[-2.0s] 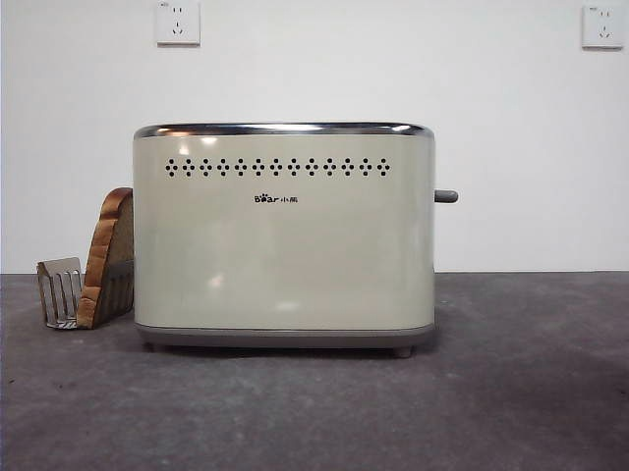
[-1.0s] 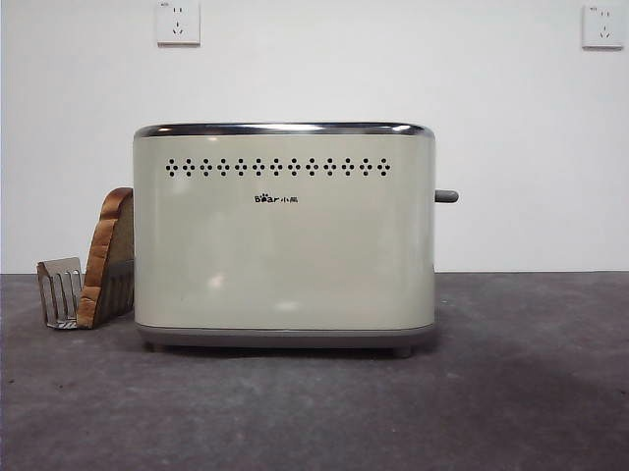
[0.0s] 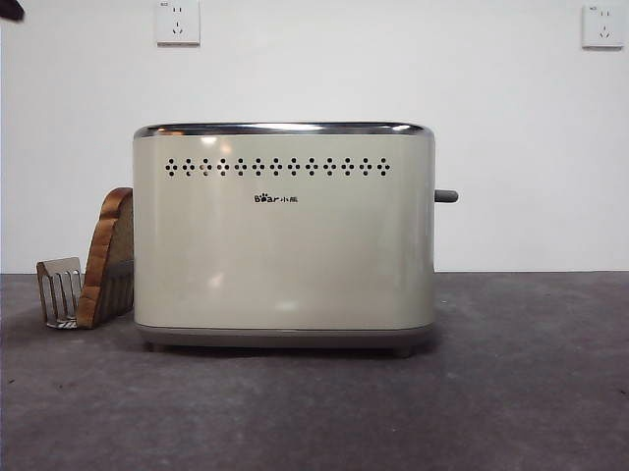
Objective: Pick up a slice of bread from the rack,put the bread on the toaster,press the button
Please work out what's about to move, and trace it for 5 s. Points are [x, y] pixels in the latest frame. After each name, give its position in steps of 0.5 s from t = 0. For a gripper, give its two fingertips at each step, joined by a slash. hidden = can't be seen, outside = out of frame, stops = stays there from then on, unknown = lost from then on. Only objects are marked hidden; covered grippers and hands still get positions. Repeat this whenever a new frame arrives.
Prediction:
slice of bread: [116, 255] [116, 255] [116, 255] [116, 255] [116, 255] [116, 255] [113, 252] [115, 190] [122, 22] hidden [277, 8]
left gripper: [22, 18]/[24, 12] [54, 62]/[58, 55] [100, 90]/[103, 72] [90, 168]/[143, 150] [85, 194]/[157, 176] [88, 211]/[155, 198] [122, 206]/[133, 208] [118, 157]/[131, 162] outside outside outside
right gripper: outside outside [598, 12]/[602, 18] outside [563, 0]/[568, 4] [565, 2]/[570, 7] [573, 11]/[579, 17] [579, 14]/[586, 21] [590, 22]/[599, 29] stops

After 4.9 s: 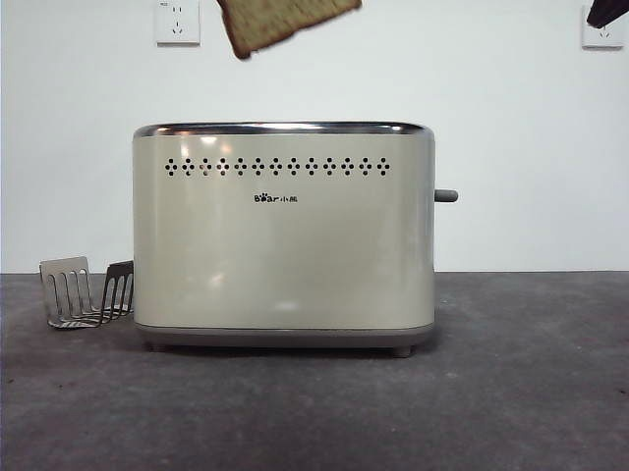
slice of bread: [279, 4] [262, 38] [270, 58] [278, 98] [280, 131] [277, 136] [277, 136] [277, 136] [278, 160] hidden hidden
grey toaster lever: [446, 196] [446, 196] [446, 196] [446, 196] [446, 200] [446, 200] [446, 200] [446, 200] [446, 222] [446, 251] [445, 259]
left gripper: outside outside outside [285, 75]/[288, 67] [294, 100]/[295, 92] [265, 30]/[281, 13] outside outside outside outside outside
right gripper: [587, 22]/[596, 27] [592, 24]/[600, 31] [593, 25]/[602, 31] [593, 25]/[602, 31] [594, 25]/[604, 32] [566, 29]/[574, 36] [466, 73]/[470, 79] [449, 152]/[453, 158] [439, 208]/[443, 214] [435, 237]/[439, 242] [434, 245]/[437, 250]

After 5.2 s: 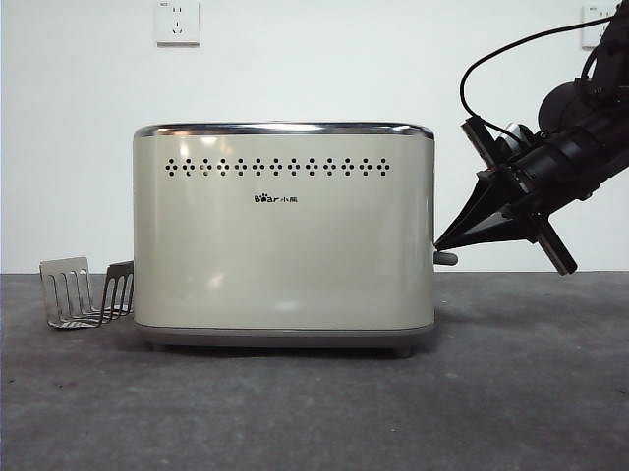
grey toaster lever: [445, 259] [446, 206] stops
right gripper: [434, 245]/[437, 250] [445, 184]/[448, 189] outside outside outside outside outside outside outside outside outside

